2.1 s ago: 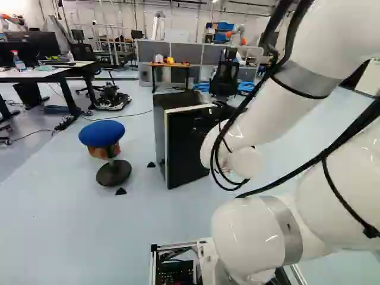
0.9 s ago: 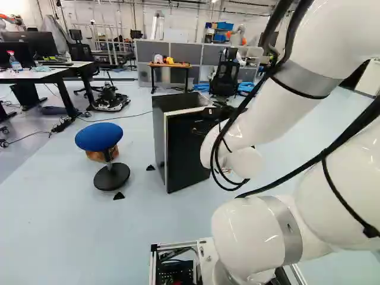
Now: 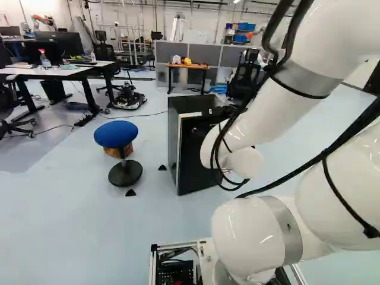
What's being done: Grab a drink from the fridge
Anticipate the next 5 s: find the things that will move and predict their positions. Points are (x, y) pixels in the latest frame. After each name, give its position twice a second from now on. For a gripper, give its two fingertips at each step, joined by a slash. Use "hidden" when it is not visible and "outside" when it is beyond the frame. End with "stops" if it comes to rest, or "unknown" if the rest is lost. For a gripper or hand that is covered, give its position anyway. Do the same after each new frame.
black mini fridge door: (205, 151) (214, 154) (217, 155) (220, 157) stops

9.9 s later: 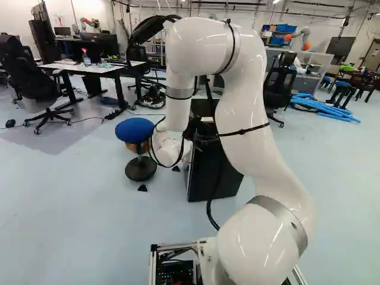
black mini fridge door: (220, 160) (221, 165) (223, 169) (224, 170) (226, 172) (228, 175) (231, 178) (235, 181) (241, 184) (249, 186) (256, 187)
robot's right gripper: (198, 124)/(218, 133) (199, 128)/(220, 137) (201, 133)/(224, 141) (206, 137)/(230, 146) (211, 139)/(235, 149) (218, 141)/(242, 154) (226, 144)/(250, 160) (234, 149)/(257, 168) (245, 155)/(265, 178) (257, 162)/(271, 191) (266, 164)/(273, 193)

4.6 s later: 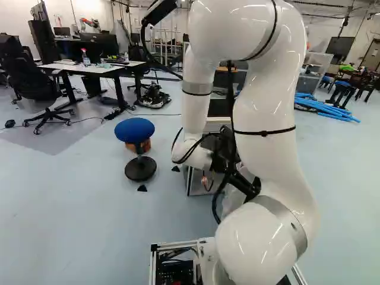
black mini fridge door: (251, 186) (257, 187) (264, 187) (270, 186) (274, 184) (279, 183) (283, 181) (286, 178) (288, 177) stops
robot's right gripper: (259, 164)/(271, 193) (268, 164)/(274, 193) (275, 165)/(275, 192) (283, 166)/(277, 191) (292, 165)/(282, 188) (301, 163)/(289, 185) (308, 160)/(295, 181) (314, 158)/(301, 178) (319, 155)/(306, 175) (321, 152)/(310, 173) (325, 149)/(321, 173)

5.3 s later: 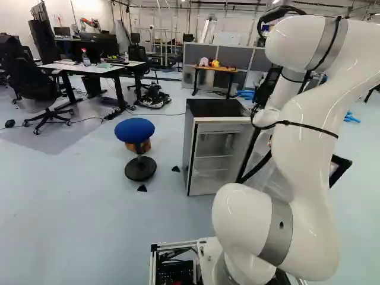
robot's right gripper: (325, 145)/(327, 170) (318, 138)/(331, 164) (306, 132)/(327, 155) (295, 127)/(321, 148) (282, 125)/(312, 143) (271, 128)/(301, 142) (255, 135)/(284, 144) (247, 141)/(275, 149) (249, 147)/(277, 157) (256, 152)/(283, 164) (265, 155)/(293, 171)

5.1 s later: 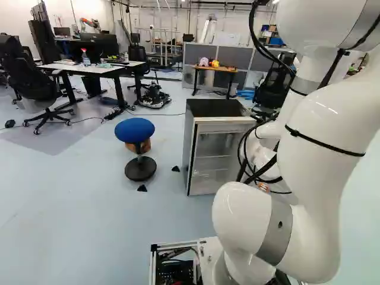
robot's right gripper: (266, 155)/(294, 171) (270, 154)/(298, 171) (276, 155)/(304, 172) (280, 156)/(310, 173) (284, 157)/(315, 174) (288, 158)/(319, 175) (287, 159)/(318, 175) (290, 160)/(314, 173) (290, 160)/(313, 172) (291, 161)/(312, 171) (296, 161)/(316, 172)

